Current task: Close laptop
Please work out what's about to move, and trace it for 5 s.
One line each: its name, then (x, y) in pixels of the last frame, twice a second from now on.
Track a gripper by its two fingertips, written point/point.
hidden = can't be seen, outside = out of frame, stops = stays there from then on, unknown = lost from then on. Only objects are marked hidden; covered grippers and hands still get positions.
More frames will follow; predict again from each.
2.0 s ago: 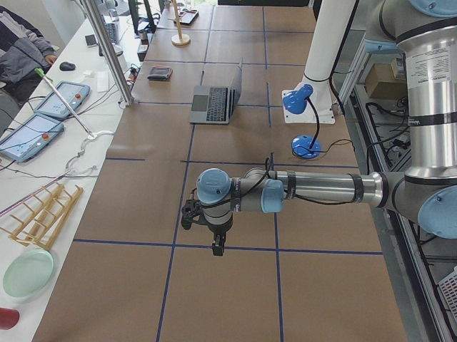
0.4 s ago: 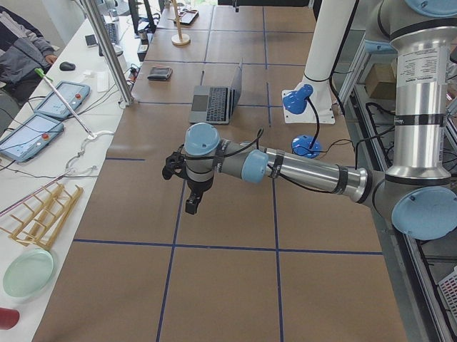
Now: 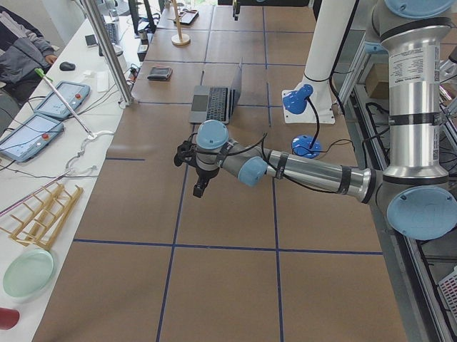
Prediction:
left gripper: (197, 197)/(198, 195) (214, 176)/(216, 174) (230, 158)/(231, 156) (246, 140)/(247, 138) (250, 122)/(250, 121) (252, 109)/(252, 107) (252, 108)/(252, 107) (250, 106)/(250, 105) (247, 105)/(247, 103) (244, 103)/(244, 102) (237, 101)/(237, 99)
right gripper: (236, 21)/(236, 19) (242, 31)/(242, 30) (249, 41)/(249, 40) (256, 51)/(256, 50) (256, 60)/(256, 58) (255, 66)/(255, 65) (254, 67)/(254, 66) (249, 67)/(249, 66) (244, 66)/(244, 65) (238, 66)/(238, 64) (232, 66)/(232, 65)

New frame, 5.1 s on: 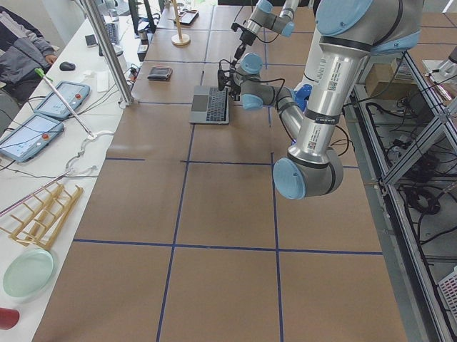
left gripper: (236, 100)/(236, 99) (230, 101)/(230, 100) (224, 102)/(224, 101) (217, 105)/(217, 104) (211, 110)/(211, 108) (206, 115)/(206, 114) (206, 119)/(207, 117) (208, 122)/(209, 120) (214, 126)/(215, 125) (220, 131)/(220, 129) (222, 160)/(222, 159)
right gripper: (231, 66)/(231, 65) (225, 67)/(225, 66) (218, 69)/(218, 67) (213, 72)/(213, 71) (209, 77)/(209, 75) (208, 82)/(208, 81) (211, 83)/(211, 81) (216, 81)/(216, 79) (218, 67)/(218, 66) (221, 54)/(221, 53) outside

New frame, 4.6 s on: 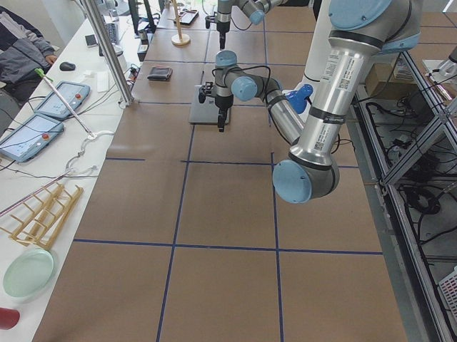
left gripper: (221, 132)/(221, 130) (222, 170)/(222, 169) (222, 209)/(222, 207) (222, 247)/(222, 245) (225, 255)/(225, 253) (225, 258)/(225, 256) stops

